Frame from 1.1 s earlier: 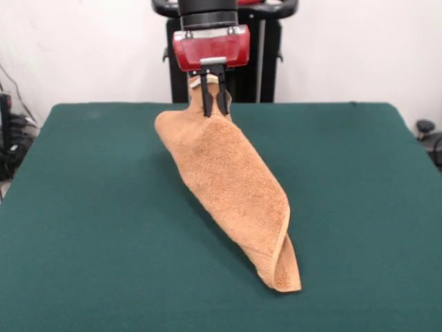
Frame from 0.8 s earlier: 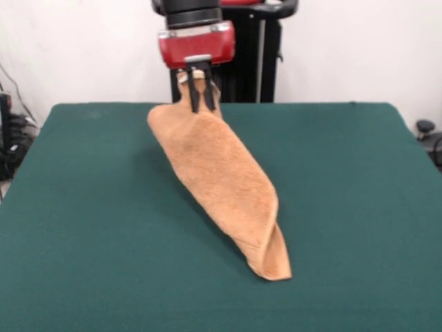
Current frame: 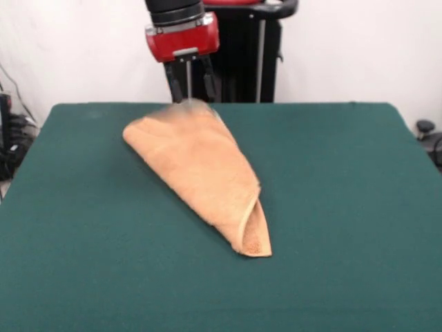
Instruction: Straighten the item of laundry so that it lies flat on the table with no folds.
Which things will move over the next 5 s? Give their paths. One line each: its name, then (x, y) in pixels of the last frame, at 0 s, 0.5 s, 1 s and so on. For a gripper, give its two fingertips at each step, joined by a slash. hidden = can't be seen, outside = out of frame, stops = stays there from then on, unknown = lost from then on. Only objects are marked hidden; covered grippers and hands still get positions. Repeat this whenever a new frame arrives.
orange towel: (205, 168) (207, 172) (207, 172) (207, 172) (207, 172) (207, 172) (205, 172) (202, 176) (206, 177) stops
gripper: (208, 95)/(185, 99) (216, 94)/(191, 100) (223, 93)/(197, 100) (257, 101)/(231, 108) (283, 124)/(260, 133) (285, 129)/(264, 137) (277, 141)/(256, 148) (261, 158)/(236, 161) (231, 101)/(198, 95) (189, 139)/(162, 136) (218, 125)/(198, 127)

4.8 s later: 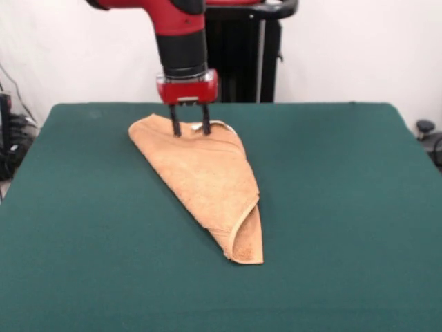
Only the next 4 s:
orange towel: (206, 177) (208, 177) (210, 177) (213, 173) (224, 158) (237, 122) (239, 117) (268, 89) (287, 41)
gripper: (203, 135)/(181, 136) (228, 125)/(207, 128) (240, 127)/(219, 131) (243, 128)/(223, 132) (258, 103)/(239, 107) (274, 61)/(256, 67) (276, 53)/(258, 59) (286, 0)/(268, 7) outside

